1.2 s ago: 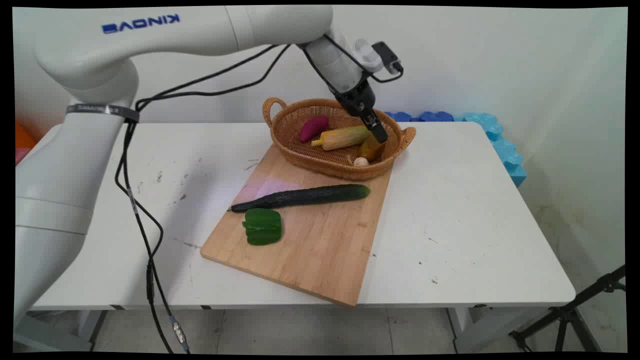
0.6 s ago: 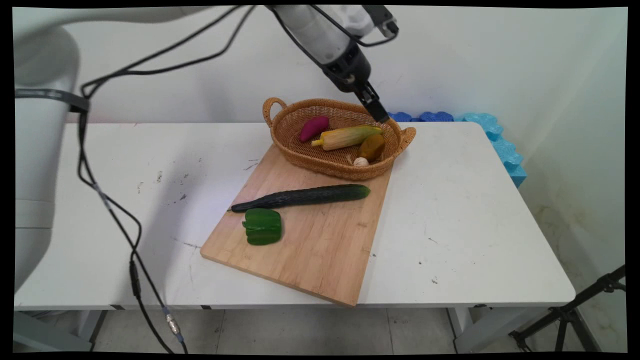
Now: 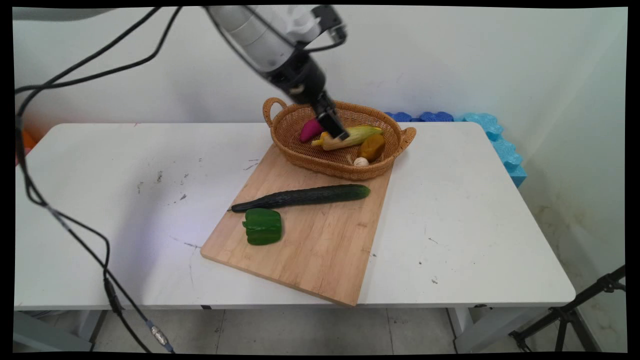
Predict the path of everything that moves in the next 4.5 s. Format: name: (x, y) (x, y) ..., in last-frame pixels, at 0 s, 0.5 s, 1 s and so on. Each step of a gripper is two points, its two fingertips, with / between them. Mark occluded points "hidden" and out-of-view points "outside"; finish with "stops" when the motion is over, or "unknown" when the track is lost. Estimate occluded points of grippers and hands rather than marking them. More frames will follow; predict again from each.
long dark green cucumber: (303, 197) (303, 197) (303, 197) (303, 197) (304, 199) (308, 197) (315, 177) (314, 149) (308, 122) (306, 117)
black two-finger gripper: (343, 140)/(342, 132) (308, 175)/(314, 170) (295, 196)/(303, 190) (298, 206)/(305, 199) (303, 207)/(307, 200) (310, 204)/(311, 195) (313, 183)/(315, 174) (310, 155)/(313, 146) (306, 126)/(309, 118) (305, 120)/(309, 112)

